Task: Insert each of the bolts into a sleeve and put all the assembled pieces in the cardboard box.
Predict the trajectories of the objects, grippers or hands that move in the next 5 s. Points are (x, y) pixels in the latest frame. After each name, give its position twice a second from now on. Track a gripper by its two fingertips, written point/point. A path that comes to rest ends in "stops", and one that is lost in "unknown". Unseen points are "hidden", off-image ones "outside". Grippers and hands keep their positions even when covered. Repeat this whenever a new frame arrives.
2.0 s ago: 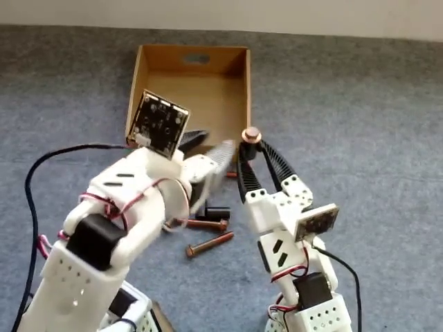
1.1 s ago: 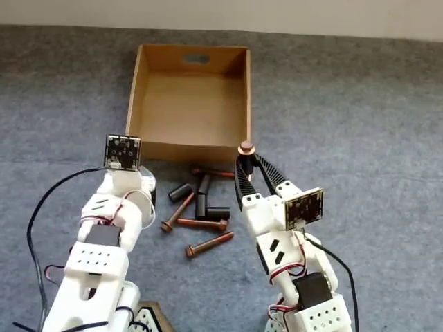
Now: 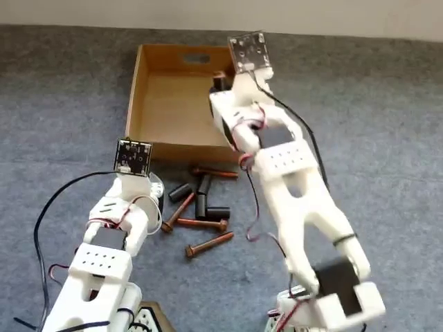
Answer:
copper bolt: (222, 89) (222, 106) (226, 114) (229, 122) (233, 125) (236, 126) (236, 126) hidden hidden (236, 126) (236, 126)
black sleeve: (221, 86) (220, 101) hidden hidden hidden (236, 118) (236, 118) hidden hidden (236, 118) (236, 118)
left gripper: (141, 185)/(154, 185) (141, 185)/(154, 185) (141, 185)/(154, 185) (141, 185)/(154, 185) (141, 185)/(154, 185) (141, 185)/(154, 185) (141, 185)/(154, 185) (141, 186)/(154, 186) (121, 185)/(136, 183) (98, 185)/(112, 178) (88, 179)/(100, 175)
right gripper: (214, 90)/(229, 87) (215, 106)/(230, 103) (218, 111)/(234, 108) (221, 116)/(237, 113) (225, 114)/(242, 111) (228, 107)/(246, 104) (233, 89)/(254, 84) (226, 159)/(244, 152) (219, 195)/(234, 184) (215, 221)/(226, 207) (216, 223)/(227, 209)

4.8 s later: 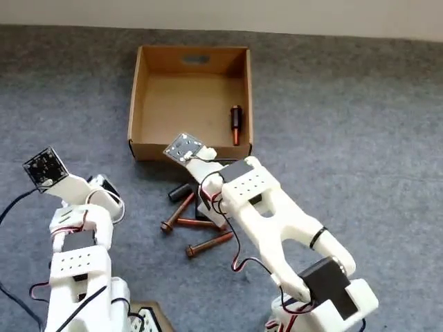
copper bolt: (203, 223) (203, 225) (204, 227) (207, 228) (210, 230) stops
left gripper: (89, 181)/(101, 177) (88, 175)/(99, 172) (89, 172)/(99, 170) (91, 172)/(102, 169) (94, 171)/(105, 168) stops
right gripper: (215, 222)/(227, 208) (216, 224)/(227, 211) (227, 226)/(238, 215) (245, 228)/(256, 219) (262, 230)/(274, 223) (272, 232)/(285, 225) (277, 235)/(291, 228) (278, 242)/(292, 235) (278, 242)/(292, 235) (278, 243)/(291, 236) (273, 213)/(288, 209)

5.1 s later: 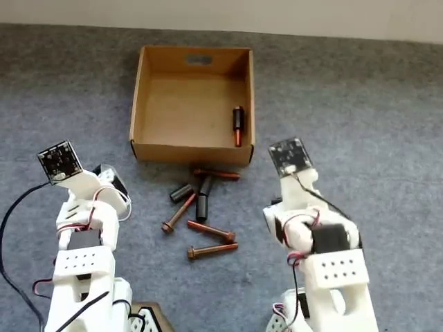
black sleeve: (279, 205) (282, 202) (285, 198) (285, 198) (285, 200) stops
copper bolt: (179, 212) (179, 212) (179, 212) (179, 212) (178, 212) (171, 216) (136, 236) stops
left gripper: (96, 170)/(107, 167) (114, 183)/(128, 184) (132, 197)/(149, 200) (146, 203)/(161, 208) (159, 209)/(171, 214) (160, 217)/(168, 223) (116, 234)/(118, 244) (115, 231)/(119, 244) (114, 228)/(121, 244) (114, 229)/(131, 242) (114, 234)/(145, 239)
right gripper: (272, 205)/(287, 202) (274, 201)/(290, 198) (276, 197)/(293, 195) (276, 197)/(293, 196) (275, 199)/(293, 197) stops

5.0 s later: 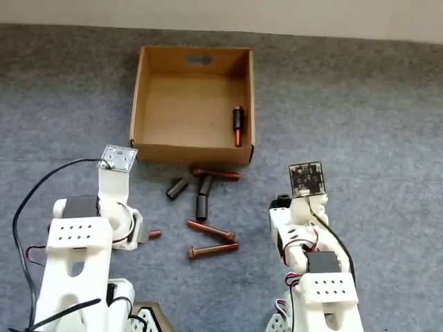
copper bolt: (136, 237) (136, 233) (135, 226) (135, 222) (136, 221) (138, 217) (143, 224) (146, 230) (146, 230) (146, 230) (148, 225)
left gripper: (114, 234)/(145, 239) (110, 236)/(141, 244) (109, 220)/(142, 223) (110, 216)/(143, 217) (112, 216)/(142, 218) (116, 207)/(141, 206) (122, 208)/(147, 211) (126, 214)/(152, 221) (121, 230)/(146, 241) (113, 236)/(138, 247) (112, 231)/(138, 240)

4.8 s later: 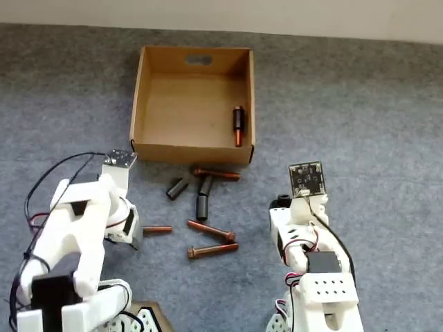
copper bolt: (146, 230) (150, 218) (154, 206) (155, 204) (155, 204) (155, 204) (154, 204) (143, 217) (146, 222) (158, 220) (163, 220)
left gripper: (109, 239)/(136, 250) (116, 219)/(140, 226) (122, 198)/(144, 203) (125, 197)/(146, 193) (130, 199)/(153, 190) (134, 203)/(154, 194) (135, 208)/(152, 197) (135, 210)/(149, 208) (144, 211)/(155, 213) (157, 210)/(167, 214) (163, 209)/(174, 214)

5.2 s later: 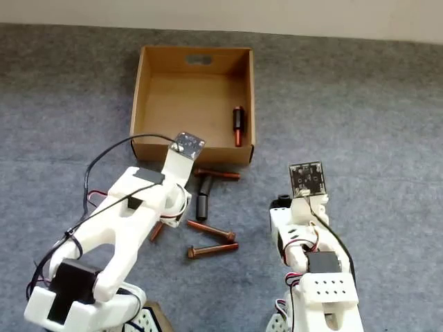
black sleeve: (284, 203) (284, 203) (274, 188) (264, 173) (253, 158) (258, 156) (262, 154) (262, 154) hidden hidden (262, 154)
copper bolt: (163, 220) (165, 221) (165, 190) (164, 160) (164, 130) (204, 120) (239, 111) (251, 107) (263, 115) (264, 121) (255, 116)
left gripper: (164, 209)/(174, 214) (166, 207)/(176, 212) (164, 179)/(174, 183) (162, 150)/(173, 154) (159, 122)/(172, 124) (200, 111)/(214, 113) (234, 102)/(251, 103) (247, 97)/(263, 99) (259, 104)/(276, 107) (260, 111)/(276, 113) (250, 105)/(267, 107)
right gripper: (275, 202)/(293, 201) (275, 202)/(293, 201) (264, 187)/(283, 184) (254, 172)/(274, 168) (244, 156)/(264, 151) (248, 152)/(268, 148) (252, 149)/(271, 146) stops

